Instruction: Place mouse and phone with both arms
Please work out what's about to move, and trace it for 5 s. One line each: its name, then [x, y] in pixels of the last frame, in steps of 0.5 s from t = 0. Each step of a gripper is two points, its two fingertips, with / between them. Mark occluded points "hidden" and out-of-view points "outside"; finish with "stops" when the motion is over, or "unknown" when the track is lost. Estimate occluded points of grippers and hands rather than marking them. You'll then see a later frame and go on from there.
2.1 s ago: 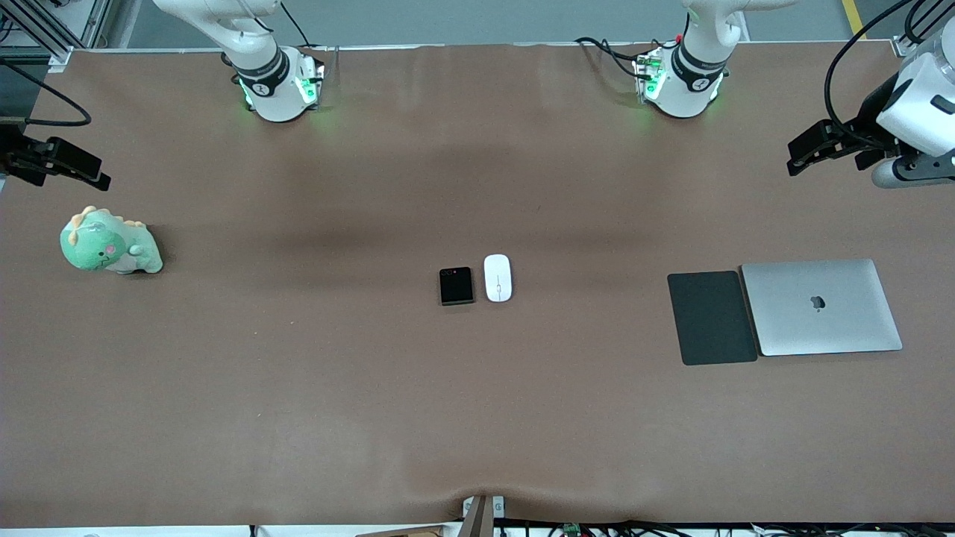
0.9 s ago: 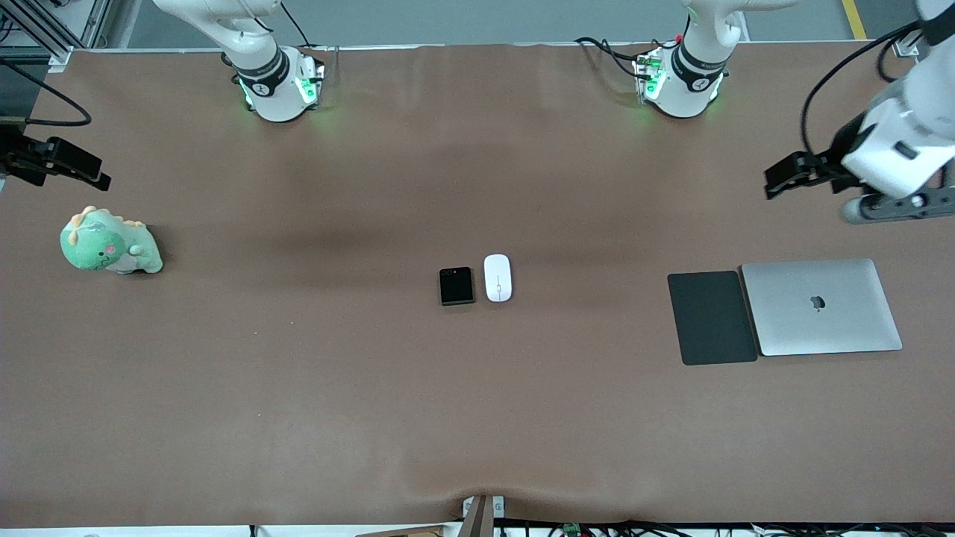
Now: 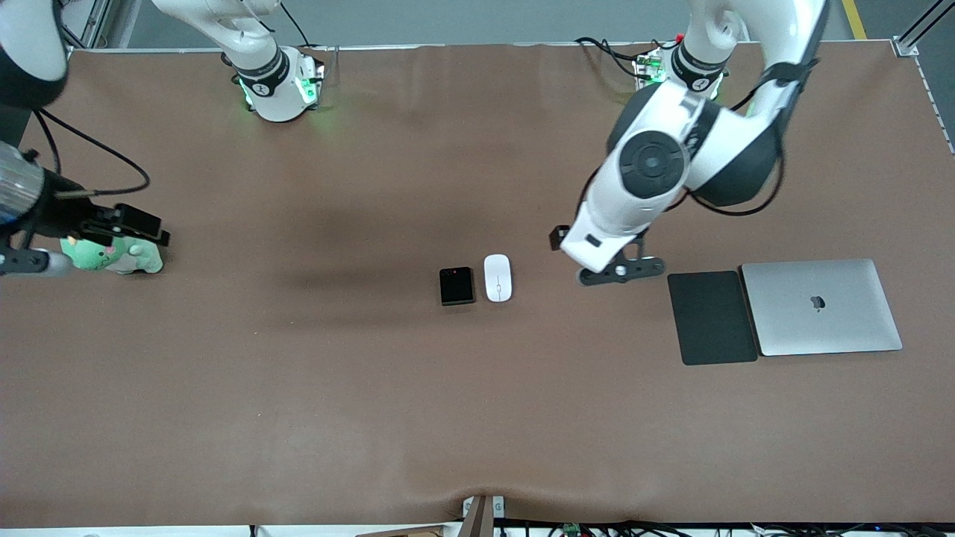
white computer mouse: [498, 277] [498, 277] [498, 277] hidden hidden hidden hidden [522, 300] [560, 309] [625, 325] [674, 331]
robot's left gripper: [564, 248]/[611, 241] [519, 263]/[563, 257] [492, 282]/[532, 276] [485, 286]/[521, 282] [480, 283]/[515, 280] [481, 281]/[513, 278] [485, 282]/[509, 281] [494, 293]/[519, 291] [545, 313]/[574, 310] [602, 325]/[633, 322] [679, 335]/[712, 335]
robot's right gripper: [117, 242]/[168, 242] [182, 274]/[231, 270] [213, 292]/[259, 288] [213, 293]/[260, 288] [215, 293]/[262, 288] [220, 292]/[267, 286] [247, 288]/[295, 278] [297, 270]/[346, 265] [320, 270]/[369, 264] [394, 278]/[438, 266] [427, 303]/[465, 289]

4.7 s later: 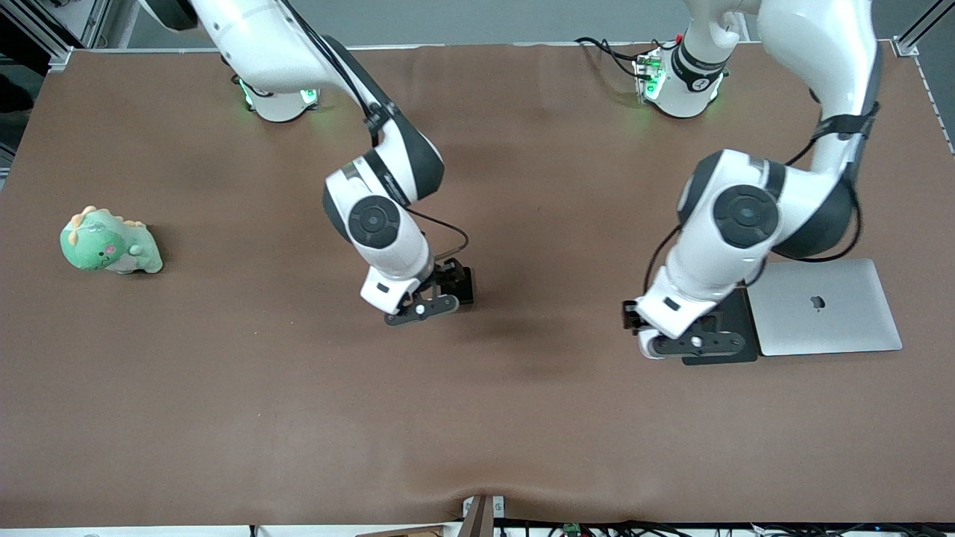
white computer mouse: [652, 331] [693, 330] [727, 329] [734, 327] [724, 327] stops
small black phone: [457, 285] [457, 285] [457, 285] [457, 285] [456, 286] [451, 300] [367, 326] [276, 310] [242, 299] [211, 288] [187, 280]
robot's left gripper: [634, 331]/[666, 330] [694, 335]/[727, 334] [725, 330]/[756, 328] [723, 332]/[751, 328] [711, 331]/[737, 328] [708, 332]/[732, 328] [708, 331]/[732, 328] [707, 329]/[731, 326] [702, 331]/[740, 326] [729, 324]/[774, 318] [787, 305]/[843, 297]
robot's right gripper: [409, 294]/[450, 283] [431, 301]/[469, 289] [436, 299]/[474, 291] [436, 298]/[474, 291] [441, 299]/[478, 292] [439, 310]/[470, 305] [354, 341]/[388, 343] [258, 324]/[291, 325] [181, 317]/[214, 317] [175, 292]/[205, 293] [167, 288]/[197, 290]

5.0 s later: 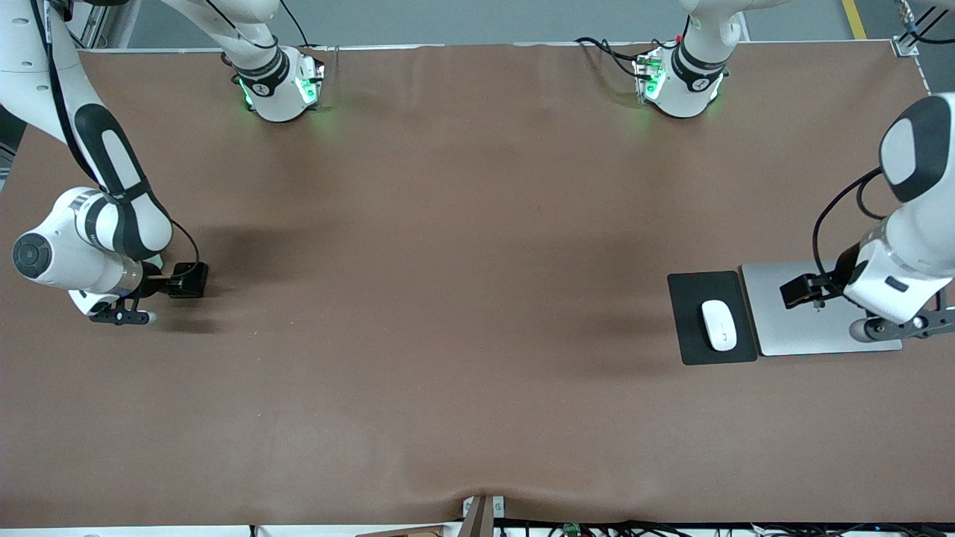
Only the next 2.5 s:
robot's left gripper: [788, 304]/[845, 296] [812, 242]/[877, 236] [808, 200]/[875, 198] [801, 168]/[869, 166] stops
robot's right gripper: [166, 288]/[198, 290] [165, 303]/[203, 303] [146, 290]/[190, 291] [82, 255]/[135, 255] [79, 217]/[134, 216] [75, 191]/[132, 191]

